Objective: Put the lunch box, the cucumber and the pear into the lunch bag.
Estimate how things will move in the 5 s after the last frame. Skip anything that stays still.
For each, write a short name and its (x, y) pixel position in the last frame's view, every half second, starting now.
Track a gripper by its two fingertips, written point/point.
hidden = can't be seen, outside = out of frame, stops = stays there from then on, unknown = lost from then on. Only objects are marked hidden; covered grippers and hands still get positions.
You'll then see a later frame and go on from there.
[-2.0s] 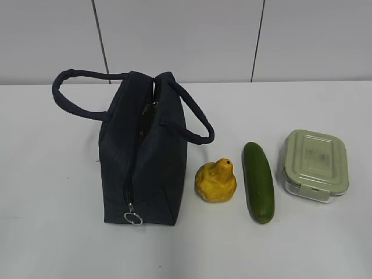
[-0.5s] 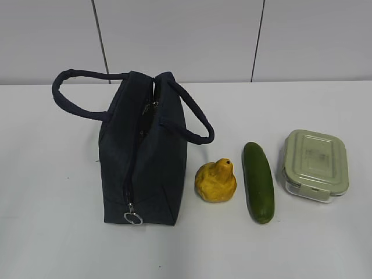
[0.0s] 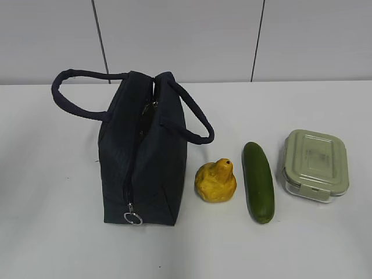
robot's left gripper: outside (9, 60)/(35, 49) (86, 73)/(110, 67) (107, 103)/(130, 98) (115, 107)/(128, 104) (122, 106)/(123, 106) (128, 106)/(128, 106) stops
robot's right gripper: outside outside outside outside outside outside outside outside outside (359, 198)/outside (344, 162)/(371, 176)

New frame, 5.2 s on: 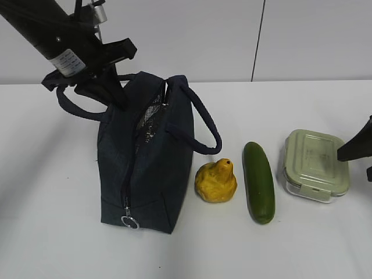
dark blue lunch bag: (146, 154) (146, 154) (146, 154) (146, 154) (146, 154) (149, 153) (164, 140) (161, 140) (158, 141) (158, 131) (160, 117)
lunch box with green lid: (316, 166) (316, 166) (315, 165) (313, 165) (302, 160) (293, 131) (267, 65) (245, 80) (222, 96) (206, 98) (191, 95)
green cucumber: (259, 183) (259, 183) (259, 183) (259, 183) (249, 182) (252, 181) stops
robot's left gripper: (126, 108)/(127, 108) (126, 108)/(127, 108) (126, 108)/(127, 108) (126, 108)/(127, 108) (126, 108)/(127, 108) (133, 105)/(133, 105) (154, 90)/(154, 89) (154, 90)/(154, 89) (154, 90)/(154, 89) (183, 57)/(183, 57) (192, 44)/(192, 43)
robot's right gripper: (340, 162)/(366, 177) (331, 158)/(355, 175) (327, 161)/(349, 178) (314, 161)/(333, 179) (314, 160)/(324, 172) (305, 127)/(312, 142) (277, 55)/(280, 75) (224, 30)/(228, 52) (228, 91)/(239, 107) (225, 99)/(237, 114) (211, 70)/(221, 88)

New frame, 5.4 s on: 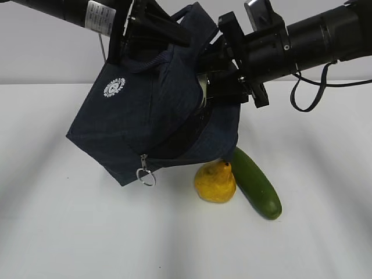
dark blue lunch bag: (161, 106) (181, 122) (181, 133) (147, 136) (138, 141) (138, 138) stops
lunch box with green lid: (181, 93) (192, 131) (188, 153) (161, 145) (148, 138) stops
yellow pear: (216, 182) (227, 190) (231, 196) (230, 194) (235, 195) stops
robot's left gripper: (192, 44)/(192, 44) (192, 43)/(193, 42) (170, 59)/(170, 59) (145, 88)/(145, 88) (127, 107)/(127, 107) (128, 99)/(128, 99) (124, 95)/(125, 95) stops
robot's right gripper: (181, 77)/(192, 94) (175, 69)/(191, 96) (188, 85)/(207, 109) (244, 119)/(271, 125) (260, 148)/(290, 149) (247, 169)/(274, 171) (244, 167)/(268, 166) (240, 166)/(262, 164) (240, 171)/(255, 170) (244, 140)/(258, 139) (234, 139)/(258, 138)

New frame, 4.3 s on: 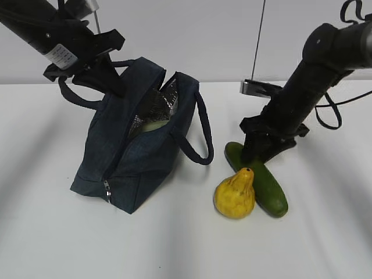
lunch box with green lid: (148, 138) (148, 138) (148, 138) (148, 138) (148, 138) (148, 138) (148, 138) (148, 138) (148, 138) (151, 142) (153, 144)
green cucumber: (257, 180) (257, 180) (256, 180) (256, 180) (256, 180) (256, 180) (257, 134) (209, 67) (174, 74) (164, 101) (157, 112)
robot's left gripper: (125, 95)/(125, 95) (125, 95)/(125, 95) (124, 95)/(124, 95) (124, 95)/(124, 95) (124, 95)/(124, 95) (124, 94)/(124, 94) (124, 94)/(124, 94) (122, 96)/(122, 96) (122, 96)/(122, 96) (124, 93)/(124, 93) (128, 86)/(128, 86)
robot's right gripper: (243, 165)/(257, 164) (241, 130)/(258, 128) (232, 148)/(255, 147) (228, 162)/(250, 158) (230, 168)/(252, 164) (234, 167)/(248, 165) (238, 123)/(253, 120) (194, 42)/(209, 50) (151, 32)/(165, 45) (162, 81)/(177, 88) (136, 86)/(152, 96)

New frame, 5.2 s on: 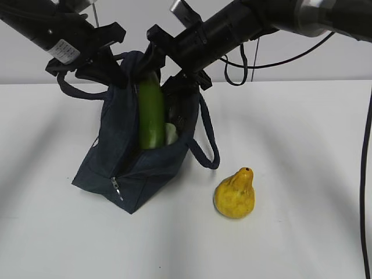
yellow pear: (235, 195) (235, 195) (235, 195) (235, 195) (235, 195) (235, 194) (239, 184) (221, 91) (171, 72) (152, 114) (141, 131)
robot's right gripper: (130, 80)/(152, 96) (147, 92)/(168, 101) (205, 99)/(228, 98) (241, 168)/(265, 163) (229, 183)/(252, 178) (228, 191)/(249, 185) (235, 180)/(249, 176) (219, 82)/(234, 78) (168, 63)/(182, 66) (147, 93)/(172, 97) (171, 79)/(198, 81)

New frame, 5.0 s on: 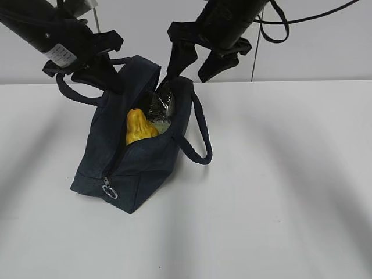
dark blue lunch bag: (135, 137) (135, 137) (135, 137) (193, 125) (207, 126) (210, 130) (214, 129) stops
lunch box with green lid: (148, 140) (148, 140) (149, 140) (197, 124) (209, 127) (213, 134) (217, 135) stops
yellow pear: (141, 131) (141, 131) (141, 131) (187, 130) hidden hidden hidden hidden hidden hidden hidden
robot's left gripper: (123, 91)/(123, 91) (123, 92)/(123, 92) (123, 92)/(123, 92) (167, 96)/(168, 96) (198, 101)/(198, 100) (189, 107)/(191, 107) (174, 104)/(199, 102) (160, 76)/(186, 75) (136, 89)/(161, 92) (126, 98)/(149, 102) (126, 98)/(148, 102)
robot's right gripper: (170, 79)/(196, 81) (169, 105)/(196, 110) (179, 116)/(181, 116) (214, 87)/(215, 87) (231, 80)/(232, 80) (223, 92)/(228, 90) (217, 82)/(239, 76) (247, 81)/(272, 73) (289, 145)/(313, 130) (288, 198)/(310, 181) (266, 204)/(286, 186)

